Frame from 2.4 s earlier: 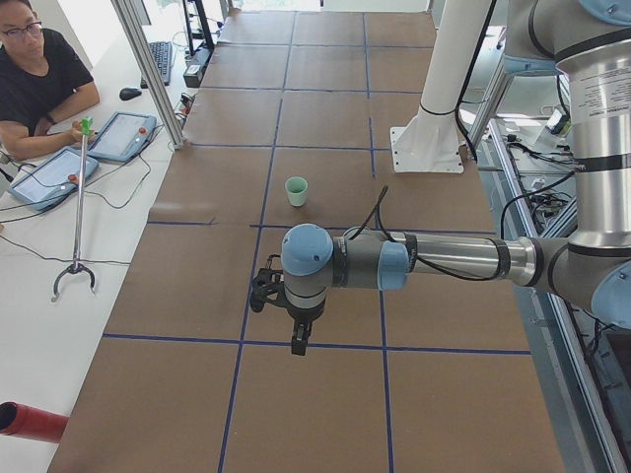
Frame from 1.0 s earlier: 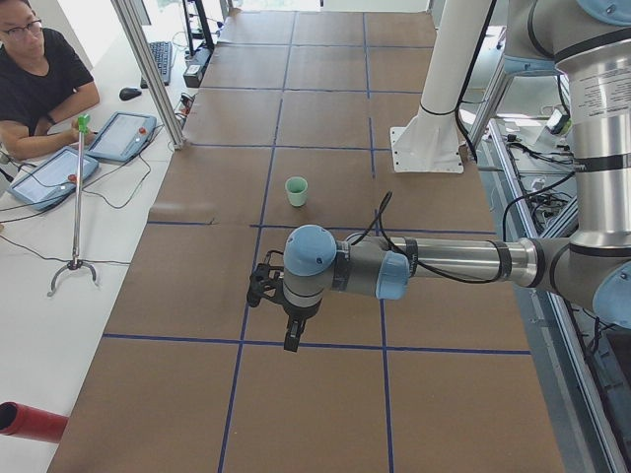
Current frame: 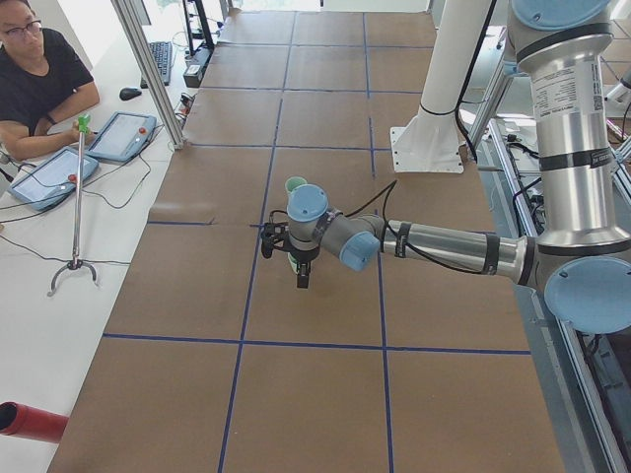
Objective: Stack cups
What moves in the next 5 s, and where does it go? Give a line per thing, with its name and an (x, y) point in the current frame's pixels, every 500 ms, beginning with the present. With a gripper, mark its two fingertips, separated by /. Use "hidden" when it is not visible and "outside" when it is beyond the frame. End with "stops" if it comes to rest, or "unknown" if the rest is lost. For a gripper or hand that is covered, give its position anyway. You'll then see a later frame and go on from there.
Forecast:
light green cup: (301, 259) (301, 259) (301, 259) (301, 259) (301, 259) (298, 246) (291, 210) (283, 174) (287, 173) (292, 175) (294, 175)
robot's left gripper: (302, 285)/(304, 256) (299, 283)/(300, 255) (299, 281)/(300, 255) (302, 283)/(302, 257) (304, 280)/(304, 259) (301, 257)/(301, 257) (286, 209)/(285, 209) (289, 179)/(288, 178) (296, 178)/(296, 178) stops

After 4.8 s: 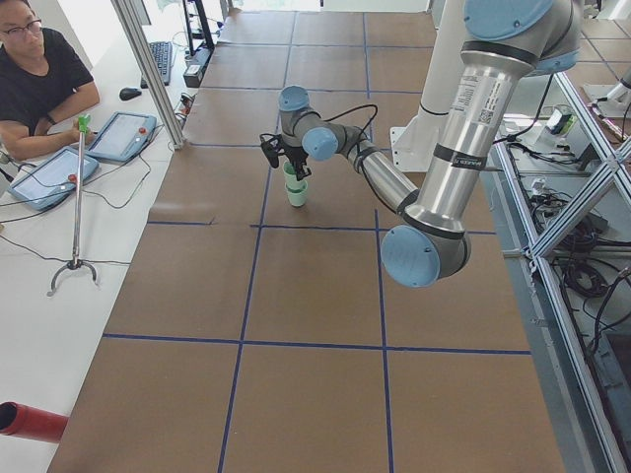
robot's left gripper: (300, 180)/(299, 180) (300, 180)/(300, 179) (301, 181)/(299, 178) (303, 183)/(293, 166) (291, 208)/(285, 184) (288, 267)/(292, 239) (286, 341)/(294, 306) (302, 353)/(304, 315) (306, 351)/(308, 313) (296, 344)/(300, 306) (295, 344)/(299, 307)

